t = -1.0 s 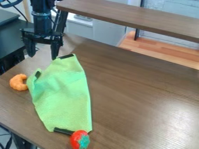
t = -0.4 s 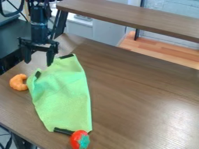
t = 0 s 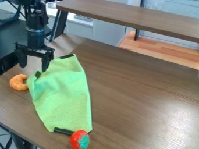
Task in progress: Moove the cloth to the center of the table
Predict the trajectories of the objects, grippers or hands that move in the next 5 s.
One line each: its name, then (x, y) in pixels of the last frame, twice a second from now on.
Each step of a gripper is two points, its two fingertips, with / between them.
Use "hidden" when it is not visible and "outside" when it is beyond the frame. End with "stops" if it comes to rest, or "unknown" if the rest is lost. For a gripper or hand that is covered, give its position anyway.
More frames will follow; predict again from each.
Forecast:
green cloth: (62, 94) (63, 94) (62, 94) (62, 94) (64, 94) (66, 94) (65, 91) (61, 92) (59, 96) (59, 98) (63, 98)
black robot gripper: (23, 68)/(44, 72) (27, 73)/(46, 78) (33, 76)/(42, 78) (33, 78)/(38, 80) (28, 77)/(40, 81) (25, 76)/(41, 82) (23, 75)/(41, 82) (22, 78)/(40, 84) (24, 87)/(37, 88) (28, 86)/(33, 83) (36, 64)/(41, 63)

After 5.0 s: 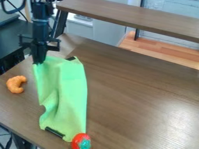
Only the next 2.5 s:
green cloth: (63, 98) (70, 100) (76, 98) (83, 94) (92, 91) (99, 89)
red toy radish with green stem: hidden (57, 85) (64, 84) (69, 85) (71, 86) (72, 86)
black robot gripper: (36, 64)/(41, 63) (67, 66)/(72, 66) (93, 69)/(97, 69) (106, 64)/(112, 64) (117, 56)/(126, 56) (125, 50)/(136, 49)

